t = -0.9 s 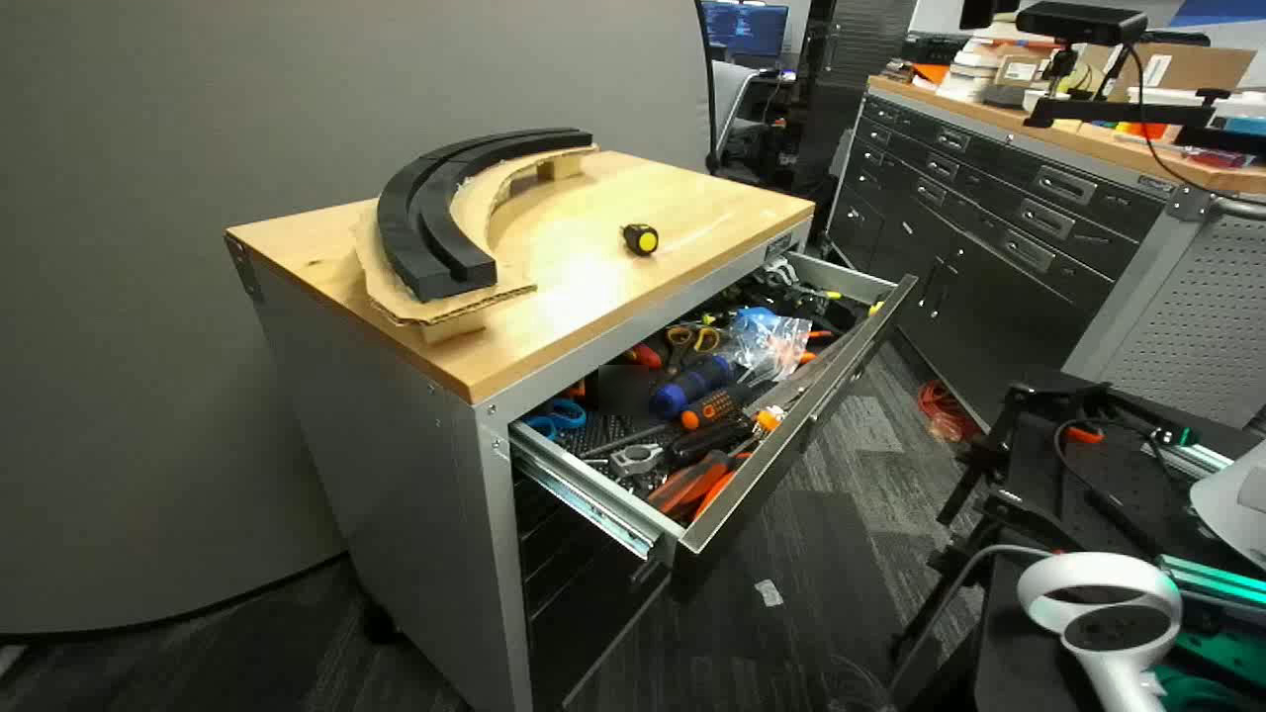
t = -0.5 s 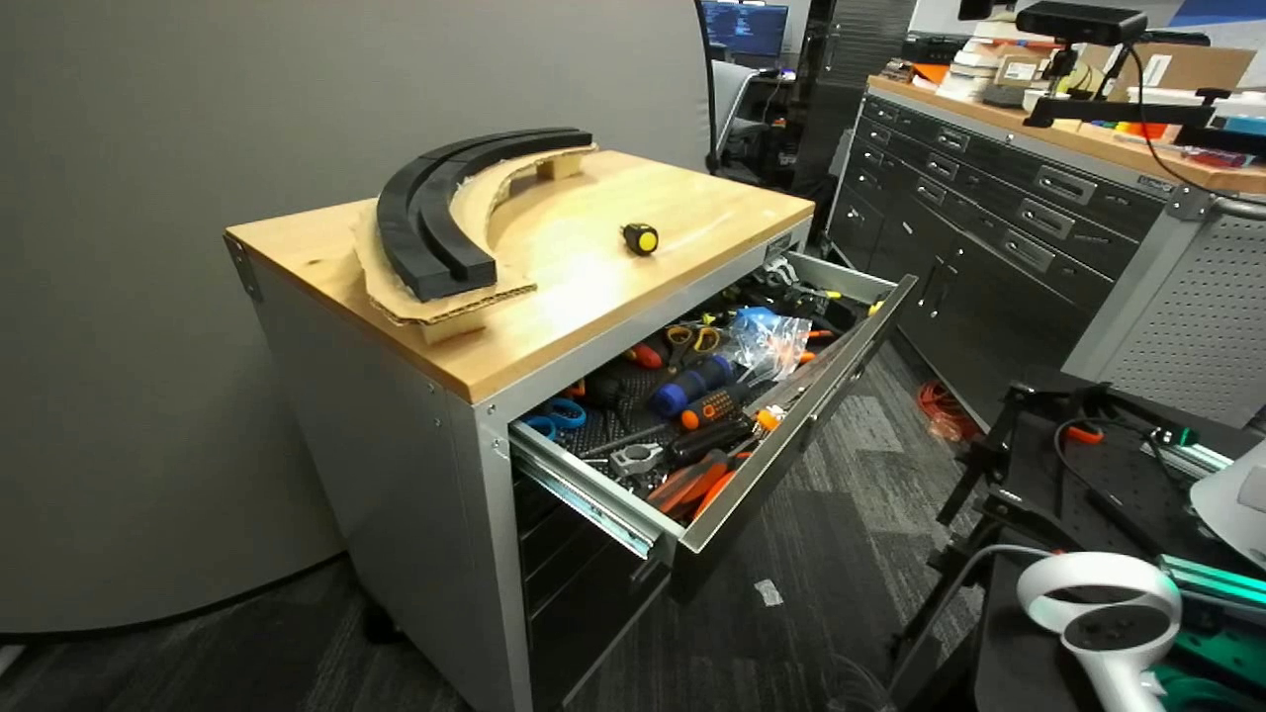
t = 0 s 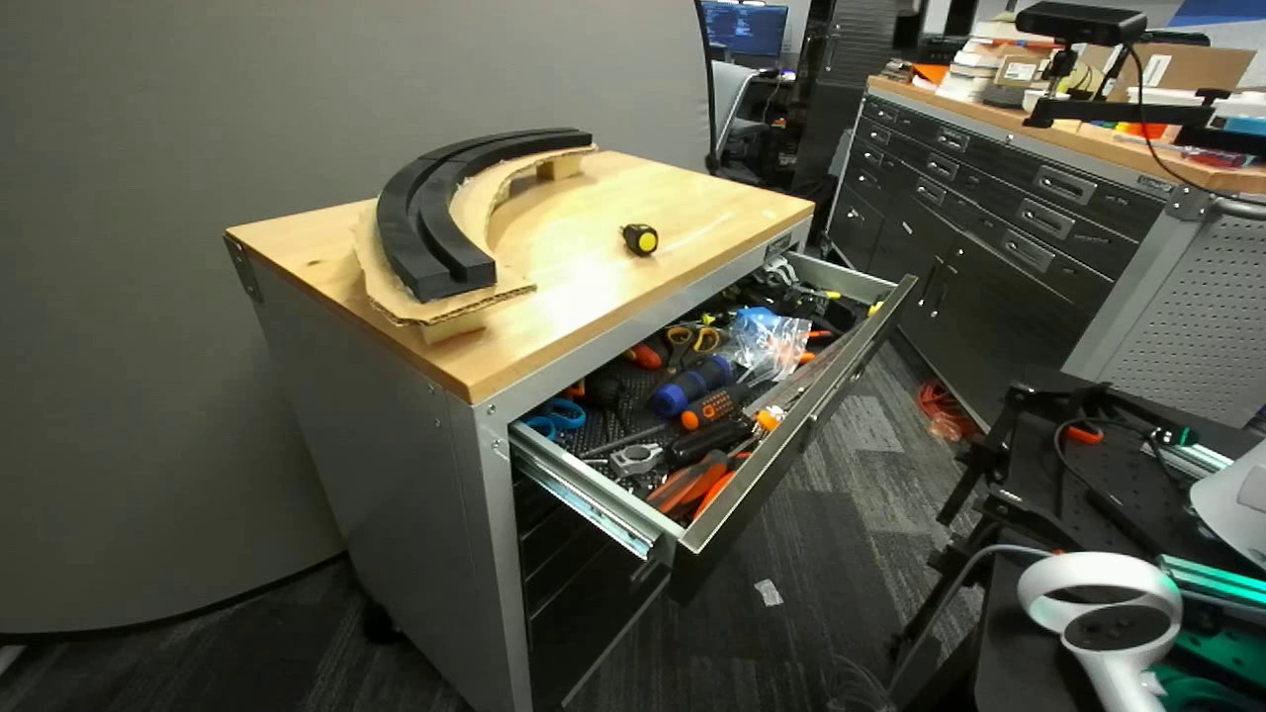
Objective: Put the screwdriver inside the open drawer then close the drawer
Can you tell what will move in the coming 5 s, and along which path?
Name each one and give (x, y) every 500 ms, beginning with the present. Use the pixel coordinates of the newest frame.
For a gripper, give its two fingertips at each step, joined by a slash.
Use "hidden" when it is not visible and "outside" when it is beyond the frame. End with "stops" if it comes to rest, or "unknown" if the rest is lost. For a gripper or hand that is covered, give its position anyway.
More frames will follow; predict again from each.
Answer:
black and yellow screwdriver: (639, 237) (639, 237) (639, 237) (643, 237) (704, 230) (747, 257) (759, 323) (766, 334) (766, 334) (766, 334) (753, 330)
gripper: (951, 36)/(904, 51) (786, 143)/(724, 158) (687, 220)/(624, 231) (659, 236)/(621, 241) (667, 248)/(645, 251) (768, 225)/(750, 236) (788, 220)/(755, 246) (841, 238)/(830, 264) (857, 244)/(843, 270) (914, 296)/(899, 322) (909, 339)/(898, 347)

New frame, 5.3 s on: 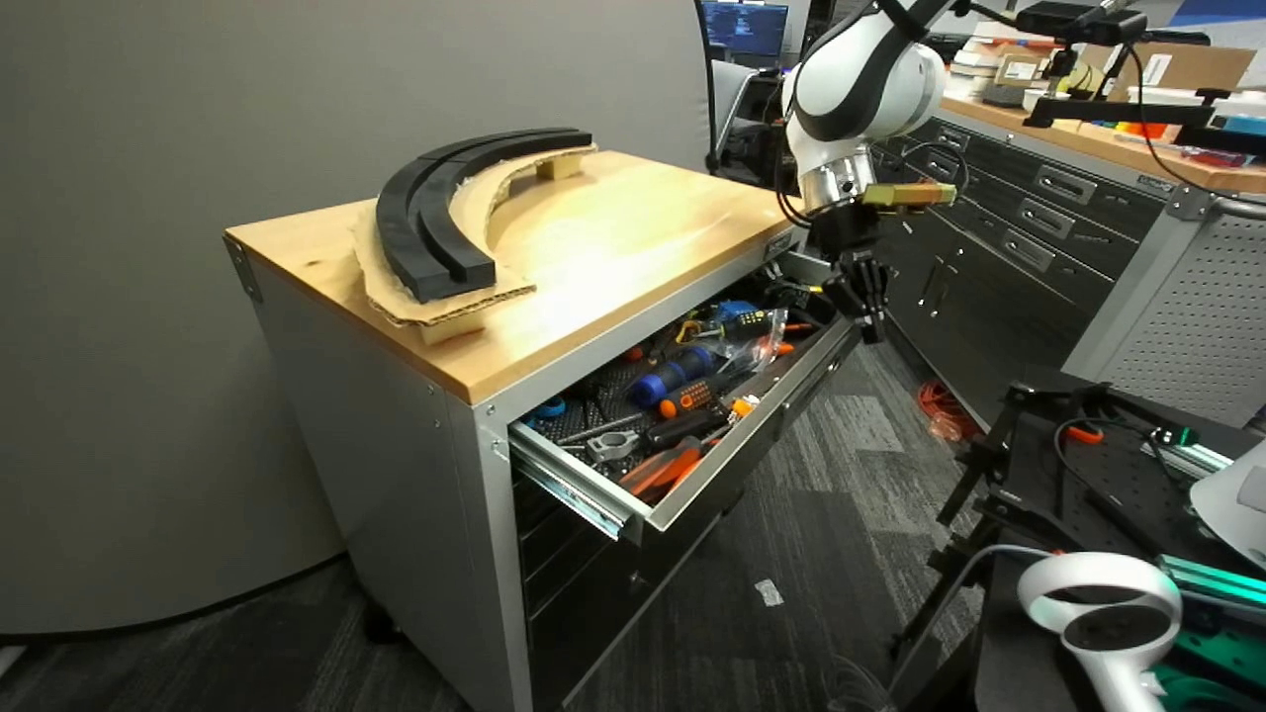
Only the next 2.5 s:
black metal tool drawer: (692, 392) (673, 387) (654, 383) (641, 380) stops
gripper: (879, 343)/(875, 345) (813, 330)/(812, 330) (758, 317)/(757, 317) (749, 325)/(748, 325) (732, 324)/(731, 324) (760, 342)/(743, 345)

